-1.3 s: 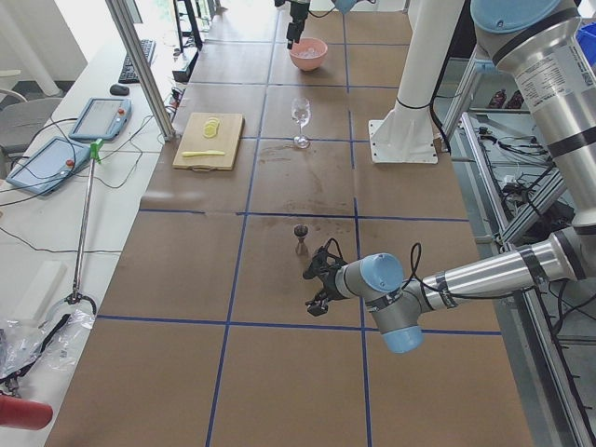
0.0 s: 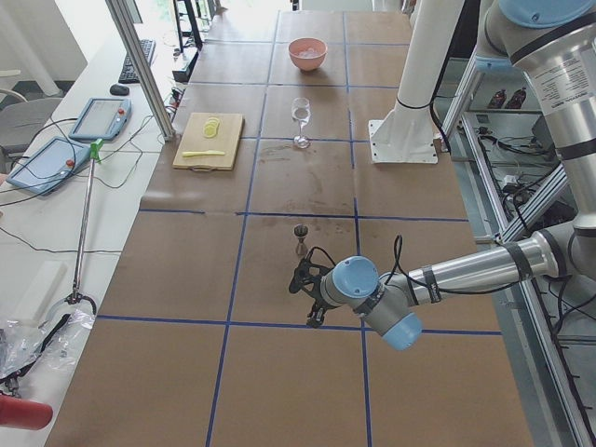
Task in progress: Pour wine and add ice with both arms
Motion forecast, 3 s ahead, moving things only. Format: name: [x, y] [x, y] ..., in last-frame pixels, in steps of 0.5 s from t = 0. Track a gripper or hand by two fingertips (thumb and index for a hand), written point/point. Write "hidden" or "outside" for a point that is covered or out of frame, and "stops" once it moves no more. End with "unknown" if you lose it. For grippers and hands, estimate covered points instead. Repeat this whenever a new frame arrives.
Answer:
hand on the right: outside outside outside outside outside [480, 84]/[478, 91] [480, 99]/[476, 106]
hand on the left: outside outside outside outside outside [470, 68]/[466, 75] [480, 88]/[474, 96]
robot's left gripper: [312, 314]/[323, 285] [308, 319]/[320, 290] [308, 290]/[318, 261] [294, 261]/[306, 232] [277, 263]/[292, 235] [291, 294]/[306, 267] [297, 306]/[314, 279]

